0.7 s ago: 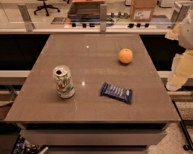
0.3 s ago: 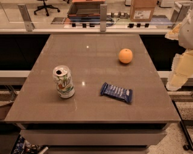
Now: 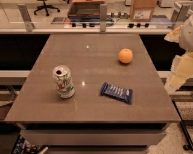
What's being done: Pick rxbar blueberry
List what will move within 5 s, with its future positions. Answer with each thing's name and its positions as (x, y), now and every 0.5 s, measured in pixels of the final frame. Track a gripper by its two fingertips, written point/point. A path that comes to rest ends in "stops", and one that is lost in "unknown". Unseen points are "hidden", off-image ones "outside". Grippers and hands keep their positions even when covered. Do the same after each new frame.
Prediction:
robot gripper: (165, 38)/(167, 89) (162, 50)/(159, 98) (155, 62)/(147, 108) (146, 70)/(135, 115) (140, 74)/(127, 117) (134, 75)/(120, 116) (131, 75)/(115, 113) (129, 74)/(112, 111) (123, 78)/(109, 108) (117, 82)/(108, 103) (115, 84)/(109, 94)

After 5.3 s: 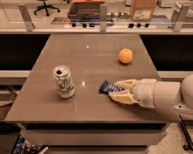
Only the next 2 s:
blue rxbar blueberry bar: (115, 91) (114, 88) (113, 78) (113, 64) (114, 52)
robot gripper: (115, 84)/(110, 94) (114, 80)/(109, 91) (112, 71)/(108, 81) (112, 57)/(109, 67) (113, 45)/(110, 57)

